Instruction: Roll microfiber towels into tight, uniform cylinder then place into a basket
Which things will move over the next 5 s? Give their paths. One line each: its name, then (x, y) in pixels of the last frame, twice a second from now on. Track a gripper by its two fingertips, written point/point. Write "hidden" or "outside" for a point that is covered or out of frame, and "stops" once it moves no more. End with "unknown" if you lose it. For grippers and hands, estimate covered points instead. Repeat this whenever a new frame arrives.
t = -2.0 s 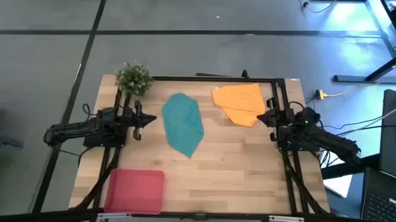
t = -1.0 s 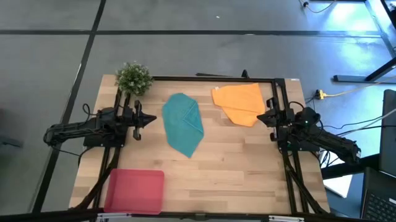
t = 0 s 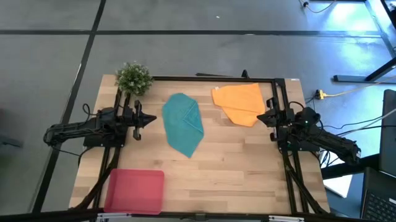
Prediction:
robot's left gripper: (157, 118)/(157, 118) (157, 118)/(157, 118) (157, 119)/(157, 119) (154, 115)/(154, 115) (150, 111)/(150, 111) (159, 112)/(159, 112) (166, 117)/(166, 117) (167, 114)/(168, 117) (169, 109)/(171, 111) (172, 99)/(174, 101) (176, 98)/(179, 99)

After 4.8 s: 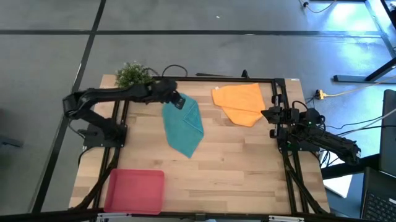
robot's left gripper: (178, 95)/(180, 97) (173, 96)/(176, 97) (171, 95)/(174, 95) (172, 95)/(175, 95) (172, 95)/(175, 96) (174, 97)/(174, 98) (179, 100)/(179, 101) (175, 108)/(175, 108) (176, 108)/(176, 108) (176, 110)/(176, 110) (175, 115)/(175, 115)
robot's right gripper: (261, 112)/(261, 111) (261, 112)/(261, 111) (261, 112)/(261, 111) (261, 113)/(261, 112) (261, 113)/(261, 112) (261, 113)/(261, 112) (260, 113)/(260, 112) (245, 119)/(245, 119) (233, 125)/(233, 125) (222, 135)/(222, 134) (208, 138)/(207, 134)

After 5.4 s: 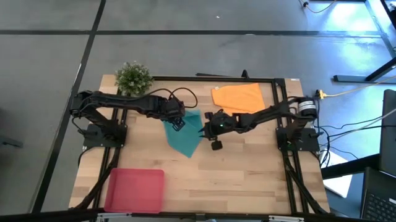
robot's right gripper: (199, 137)/(198, 133) (187, 129)/(186, 126) (185, 125)/(185, 122) (181, 123)/(180, 119) (183, 121)/(183, 117) (183, 122)/(183, 118) (183, 121)/(183, 118) (183, 119)/(182, 119) (183, 119)/(183, 116) stops

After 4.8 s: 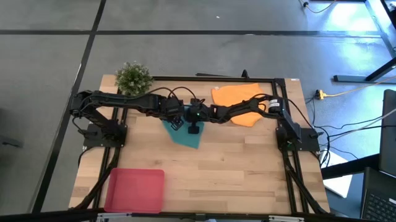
teal microfiber towel: (184, 125) (183, 126) (188, 114) (192, 103) (192, 98) (192, 93) (192, 97) (193, 104) (193, 107) (192, 96) (191, 107)
robot's left gripper: (173, 115)/(173, 115) (170, 113)/(170, 113) (167, 108)/(167, 108) (168, 94)/(168, 94) (165, 86)/(165, 86) (167, 81)/(167, 81) (167, 107)/(167, 107) (170, 121)/(170, 121) (170, 99)/(170, 99) (165, 85)/(165, 85) (166, 108)/(166, 108)
robot's right gripper: (183, 116)/(183, 116) (189, 115)/(189, 115) (201, 101)/(201, 101) (212, 84)/(212, 84) (212, 80)/(212, 80) (211, 81)/(211, 81) (213, 105)/(213, 105) (212, 113)/(212, 113) (211, 91)/(211, 91) (210, 78)/(210, 78) (212, 105)/(212, 105)

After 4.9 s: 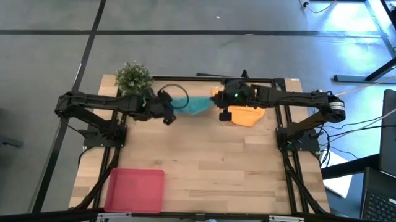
teal microfiber towel: (191, 105) (192, 114) (194, 123) (194, 128) (195, 131) (195, 132) (194, 129) (194, 127) (194, 123) (193, 121) (193, 120)
robot's left gripper: (167, 102)/(167, 102) (165, 123)/(165, 123) (172, 140)/(172, 140) (172, 152)/(172, 152) (174, 153)/(174, 153) (174, 154)/(174, 154) (175, 151)/(175, 151) (176, 143)/(176, 143) (173, 130)/(173, 130) (170, 124)/(170, 124) (168, 122)/(168, 122)
robot's right gripper: (211, 100)/(211, 100) (216, 118)/(216, 118) (221, 136)/(221, 136) (222, 142)/(222, 142) (222, 145)/(222, 145) (221, 145)/(221, 145) (220, 137)/(220, 137) (218, 125)/(218, 125) (219, 118)/(219, 118) (217, 113)/(217, 113) (217, 107)/(217, 107)

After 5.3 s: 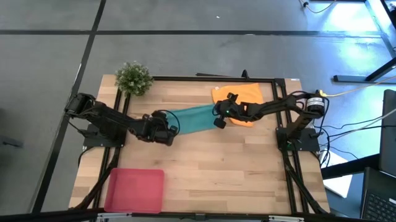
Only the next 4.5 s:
robot's left gripper: (167, 119)/(167, 119) (165, 115)/(165, 115) (165, 114)/(165, 114) (162, 110)/(164, 111) (166, 114)/(169, 116) (169, 128)/(171, 129) (169, 131)/(172, 133) (170, 131)/(172, 133) (172, 130)/(174, 131) (170, 128)/(172, 129)
robot's right gripper: (216, 107)/(216, 107) (216, 107)/(216, 107) (215, 110)/(216, 109) (214, 111)/(216, 107) (209, 121)/(210, 115) (210, 126)/(211, 121) (209, 135)/(209, 130) (207, 134)/(207, 129) (209, 122)/(210, 117) (212, 122)/(213, 117)

